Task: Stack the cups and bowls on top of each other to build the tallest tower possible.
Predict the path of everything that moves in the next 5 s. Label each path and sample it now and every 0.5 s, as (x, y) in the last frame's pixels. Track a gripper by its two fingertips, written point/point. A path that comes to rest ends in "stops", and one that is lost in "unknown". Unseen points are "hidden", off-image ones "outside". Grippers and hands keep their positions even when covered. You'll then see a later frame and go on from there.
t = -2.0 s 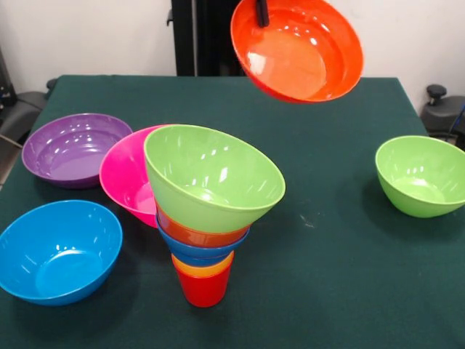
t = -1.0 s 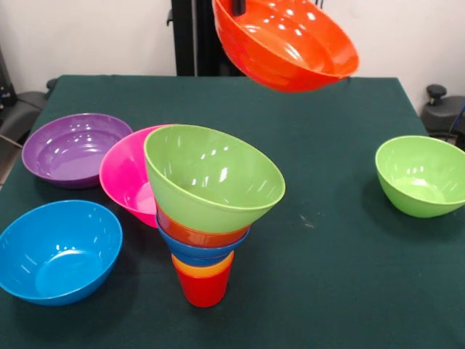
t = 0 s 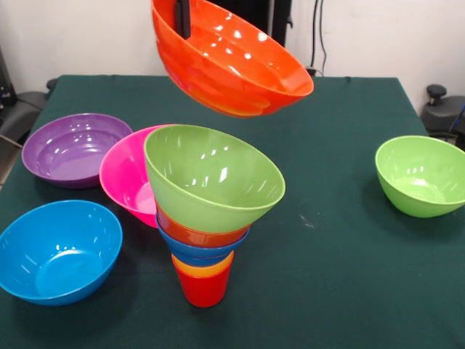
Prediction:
large orange bowl: (230, 55) (242, 75) (265, 81) (267, 88) (254, 115) (251, 129) (237, 129) (221, 129) stops
gripper: (178, 39)/(178, 39) (185, 58)/(185, 58) (211, 67)/(211, 67) (213, 76)/(213, 76) (205, 100)/(205, 100) (203, 116)/(203, 116) (200, 118)/(200, 118) (178, 116)/(178, 116) stops

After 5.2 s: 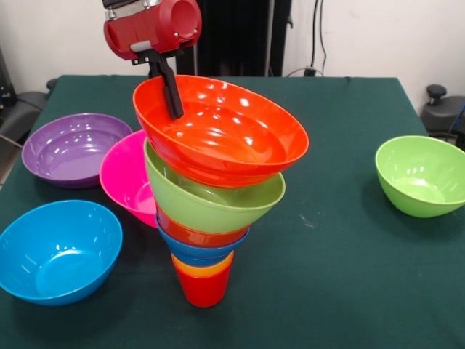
large orange bowl: (219, 131) (220, 132) (219, 133) (219, 133) (225, 135) (233, 140) (236, 144) (228, 145) (215, 142) (216, 142) (232, 147)
green bowl: (213, 180) (213, 180) (213, 180) (213, 180) (213, 180) (213, 180) (212, 180) (208, 177) (202, 173) (203, 174) (212, 177)
gripper: (173, 119)/(173, 119) (172, 121)/(172, 121) (172, 121)/(172, 121) (172, 121)/(172, 121) (175, 122)/(175, 122) (186, 129)/(186, 129) (190, 134)/(190, 134) (184, 133)/(184, 133) (167, 132)/(167, 132) (168, 132)/(168, 132) (183, 135)/(183, 135)

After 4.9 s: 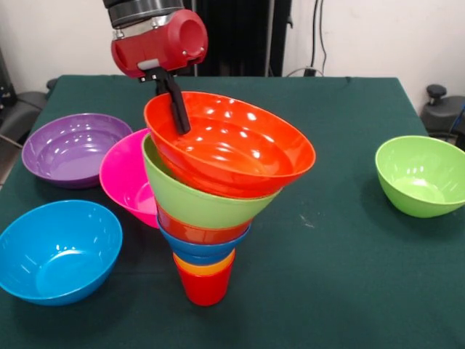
large orange bowl: (229, 145) (247, 152) (244, 156) (238, 156) (238, 155) (232, 154) (222, 154) (224, 155) (225, 155) (230, 156) (241, 160)
gripper: (179, 134)/(179, 134) (196, 140)/(196, 140) (195, 145)/(195, 145) (190, 145)/(190, 145) (190, 144)/(190, 144) (184, 143)/(184, 143) (176, 145)/(176, 145) (177, 145)/(177, 145) (178, 145)/(178, 145) (179, 145)/(179, 145) (195, 150)/(195, 150)

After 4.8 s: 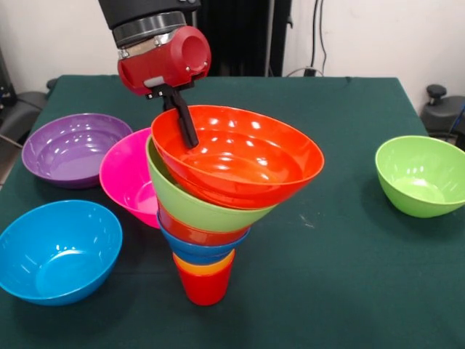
large orange bowl: (237, 158) (244, 161) (245, 161) (245, 161) (245, 160) (241, 159) (233, 157) (225, 153) (222, 148) (232, 134) (234, 127)
green bowl: (212, 180) (218, 183) (218, 183) (218, 183) (218, 183) (216, 182) (214, 180) (210, 176) (205, 170) (214, 159) (218, 153)
small orange bowl: (204, 210) (208, 213) (209, 213) (209, 213) (208, 213) (207, 211) (205, 210) (202, 207) (200, 201) (210, 193) (215, 188)
small blue bowl: (204, 230) (206, 232) (206, 232) (206, 232) (206, 232) (205, 231) (204, 229) (202, 227) (201, 223) (211, 218) (216, 214)
orange cup: (204, 265) (206, 266) (206, 266) (206, 266) (206, 266) (205, 265) (204, 264) (203, 263) (203, 260) (212, 255) (216, 252)
red cup: (205, 274) (206, 275) (206, 275) (206, 275) (206, 275) (205, 275) (205, 274) (204, 272) (205, 270) (212, 266) (216, 263)
gripper: (188, 148)/(188, 148) (198, 151)/(198, 151) (199, 151)/(199, 151) (198, 151)/(198, 151) (198, 150)/(198, 150) (195, 149)/(195, 149) (185, 147)/(185, 147) (178, 146)/(178, 146) (189, 144)/(170, 147) stops

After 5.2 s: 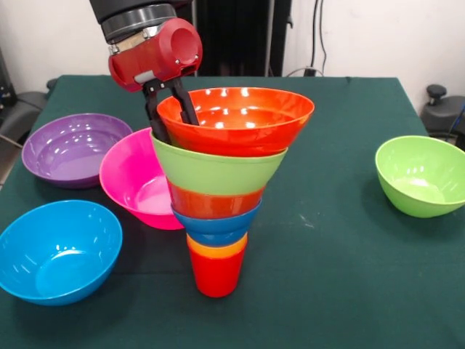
large orange bowl: (235, 127) (242, 134) (247, 142) (247, 146) (242, 144) (239, 146) stops
green bowl: (219, 153) (224, 162) (226, 171) (225, 175) (223, 173) (228, 172) (236, 173) stops
small orange bowl: (216, 188) (218, 197) (218, 205) (216, 210) (214, 208) (218, 207) (224, 206) stops
small blue bowl: (217, 214) (217, 221) (217, 227) (215, 230) (214, 229) (217, 227) (221, 226) stops
orange cup: (217, 252) (217, 257) (217, 262) (216, 264) (216, 264) (218, 263) stops
red cup: (217, 263) (217, 267) (217, 271) (217, 273) (217, 272) (218, 272) stops
gripper: (193, 143)/(171, 148) (199, 148)/(175, 152) (206, 158)/(178, 163) (205, 159)/(177, 164) (202, 156)/(174, 161) (194, 140)/(166, 145) (185, 126)/(156, 132) (182, 122)/(152, 128) (179, 124)/(150, 129) (173, 130)/(144, 134) (171, 128)/(142, 132)

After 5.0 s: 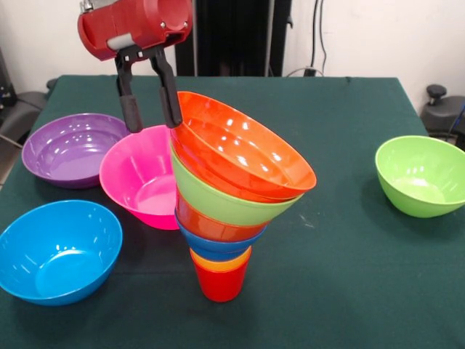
gripper: (171, 129)/(143, 133) (158, 109)/(129, 114) (156, 95)/(125, 101) (175, 92)/(144, 97) (194, 96)/(163, 100) (186, 103)/(156, 107) (177, 105)/(148, 108) (182, 107)/(152, 111) (184, 111)/(153, 114) (184, 115)/(154, 118) (192, 130)/(163, 133)

